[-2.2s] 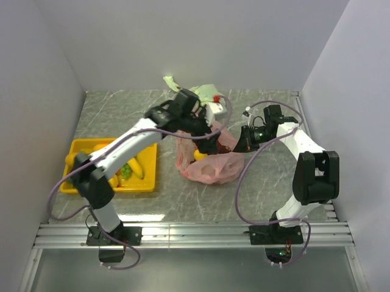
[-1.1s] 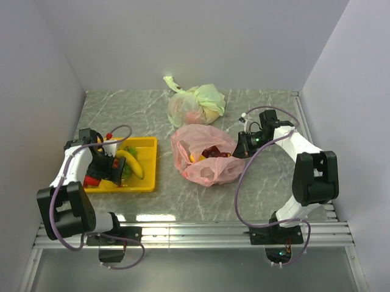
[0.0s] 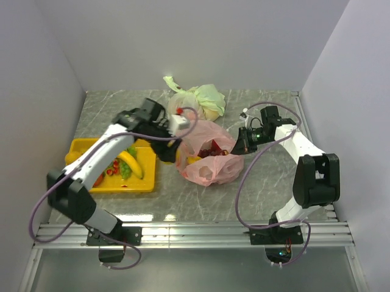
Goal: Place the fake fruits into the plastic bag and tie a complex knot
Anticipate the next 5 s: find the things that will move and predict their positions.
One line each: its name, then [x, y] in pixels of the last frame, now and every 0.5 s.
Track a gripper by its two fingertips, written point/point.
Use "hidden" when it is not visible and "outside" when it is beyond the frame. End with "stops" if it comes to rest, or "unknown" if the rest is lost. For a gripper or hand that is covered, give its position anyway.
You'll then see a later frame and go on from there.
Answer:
pink plastic bag: [209, 154] [209, 160] [209, 164] [208, 159] [207, 157] [207, 157] [207, 157] [207, 157] [207, 157] [208, 158] [210, 161]
yellow lemon: [171, 156] [210, 142] hidden [208, 164] stops
red apple: [94, 178] [92, 175] [92, 175] [92, 175] [92, 175] [93, 176] [95, 178] [96, 174] [114, 160] [173, 147] [220, 149]
dark purple grapes: [211, 153] [208, 157] [202, 160] [207, 158] [207, 157] [207, 157] [207, 157] [207, 157] [207, 157] [206, 158] [203, 161]
robot's left gripper: [168, 150]/[175, 160] [214, 133]/[220, 143] [216, 154]/[222, 167] [141, 109]/[159, 118] [73, 150]/[97, 148] [78, 170]/[100, 169] [87, 182]/[107, 182] [91, 177]/[108, 178] [100, 157]/[116, 160] [177, 142]/[188, 151] [225, 147]/[232, 158]

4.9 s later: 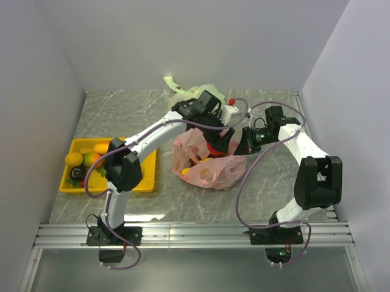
pink plastic bag: [208, 159] [215, 164] [215, 158] [217, 155] [218, 153] [216, 153] [216, 153] [216, 147] [217, 145] [217, 146] [218, 149]
yellow lemon: [208, 165] [214, 166] [216, 165] [217, 165] hidden hidden hidden [222, 152] stops
red apple: [217, 147] [229, 156] [229, 153] [228, 149] [226, 147] [223, 145] [222, 145] [217, 140] [218, 137] [219, 138] [217, 143]
dark purple grapes: [204, 160] [202, 163] [203, 162] hidden hidden [201, 167] [204, 167] [215, 152] stops
robot's left gripper: [219, 141]/[227, 152] [231, 147]/[240, 162] [213, 126]/[221, 141] [204, 150]/[199, 169] [223, 161]/[210, 183] [235, 166]/[223, 186] [235, 168]/[235, 168] [241, 135]/[241, 135] [243, 131]/[243, 131] [245, 125]/[245, 125] [223, 99]/[227, 110]
robot's right gripper: [234, 155]/[234, 155] [243, 150]/[243, 150] [243, 148]/[243, 148] [243, 143]/[243, 143] [239, 140]/[239, 140] [235, 139]/[235, 139] [231, 134]/[240, 135] [251, 135]/[263, 124] [231, 142]/[242, 121] [220, 140]/[227, 125] [226, 145]/[226, 145]

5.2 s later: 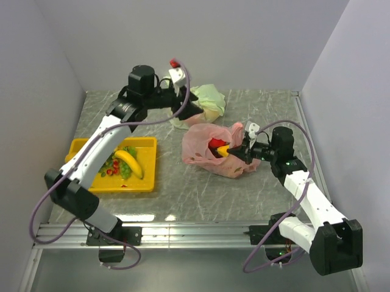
pink plastic bag: [219, 151] [221, 153] [219, 154] [218, 154] [226, 157] [228, 157] [229, 156] [226, 153] [225, 155] [227, 169] [231, 171]
yellow lemon: [225, 151] [226, 153] [227, 157] [226, 156] [228, 159] [227, 159] [227, 158] [228, 155] [229, 152] hidden hidden
red apple: [217, 145] [219, 142] [218, 147] [212, 146] [220, 150] [222, 150] [222, 150] [219, 147] [219, 149] [225, 163] [229, 165]
dark purple grapes: [216, 153] [217, 156] hidden [215, 159] [215, 161] [215, 161] [215, 161] hidden hidden hidden hidden
robot's left gripper: [199, 100]/[204, 111] [205, 145]/[204, 160] [208, 156]/[205, 163] [195, 122]/[195, 122] [187, 131]/[191, 138] [190, 125]/[191, 149] [209, 138]/[206, 164] [215, 152]/[215, 154] [186, 124]/[186, 124] [187, 177]/[187, 177] [193, 189]/[193, 189]
robot's right gripper: [227, 149]/[227, 149] [227, 155]/[227, 155] [226, 158]/[226, 158] [232, 159]/[232, 159] [233, 156]/[233, 156] [231, 150]/[231, 150] [231, 149]/[231, 149] [231, 150]/[231, 150] [236, 138]/[236, 138] [236, 137]/[236, 137] [239, 153]/[239, 153]

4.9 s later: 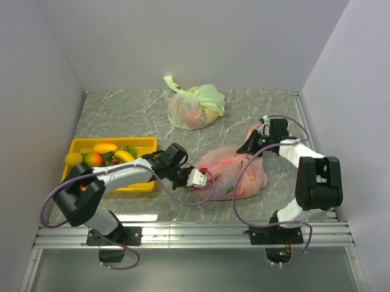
pink plastic bag: [232, 172] [231, 171] [229, 170] [227, 169] [227, 167] [227, 167] [227, 166] [226, 165] [226, 165] stops
red apple: [229, 165] [229, 164] [224, 164] [214, 164] [215, 164] [215, 164] [214, 164] hidden hidden hidden hidden
robot's left gripper: [193, 188]/[193, 188] [192, 185]/[192, 185] [186, 170]/[186, 170] [194, 154]/[194, 154] [193, 150]/[193, 150] [196, 146]/[196, 146] [197, 147]/[197, 147] [196, 149]/[196, 149] [196, 156]/[196, 156] [193, 140]/[193, 140] [194, 171]/[194, 171]
robot's right gripper: [238, 152]/[238, 152] [239, 154]/[239, 154] [238, 151]/[238, 151] [234, 142]/[234, 142] [241, 130]/[251, 125] [221, 142]/[229, 123] [212, 168]/[213, 147] [211, 157]/[215, 136] [213, 156]/[217, 134] [207, 142]/[207, 142] [201, 156]/[202, 155]

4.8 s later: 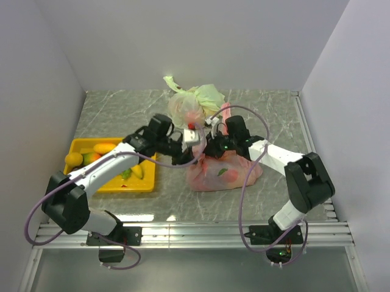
yellow lemon: hidden hidden hidden hidden [219, 155] [219, 155] [219, 158] [220, 161] [219, 162] stops
robot's left gripper: [197, 162]/[197, 162] [195, 171]/[195, 171] [194, 173]/[194, 173] [195, 168]/[195, 168] [197, 166]/[197, 166] [200, 163]/[200, 163] [211, 148]/[211, 148] [220, 144]/[220, 144] [223, 138]/[223, 139] [222, 136]/[222, 139] [220, 137]/[220, 137]
robot's right gripper: [203, 153]/[203, 153] [204, 152]/[211, 145] [204, 148]/[207, 146] [208, 164]/[214, 158] [224, 141]/[237, 127] [229, 141]/[240, 132] [221, 143]/[221, 143] [217, 148]/[217, 147] [214, 146]/[215, 144] [214, 145]/[214, 143] [214, 150]/[215, 146]

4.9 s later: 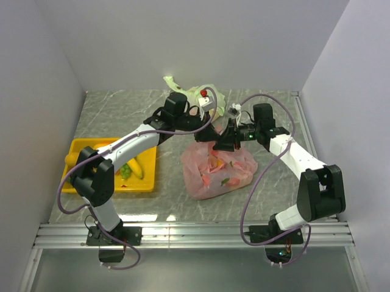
robot's left gripper: [220, 137]/[221, 138] [221, 135]/[221, 135] [226, 131]/[226, 132] [205, 115]/[209, 124] [205, 143]/[209, 151] [216, 146]/[216, 146] [203, 123]/[207, 131] [194, 116]/[203, 122] [195, 130]/[203, 133] [201, 138]/[201, 138] [222, 164]/[222, 164]
robot's right gripper: [213, 148]/[214, 144] [215, 148]/[217, 143] [214, 144]/[214, 144] [214, 147]/[214, 147] [214, 149]/[214, 149] stops

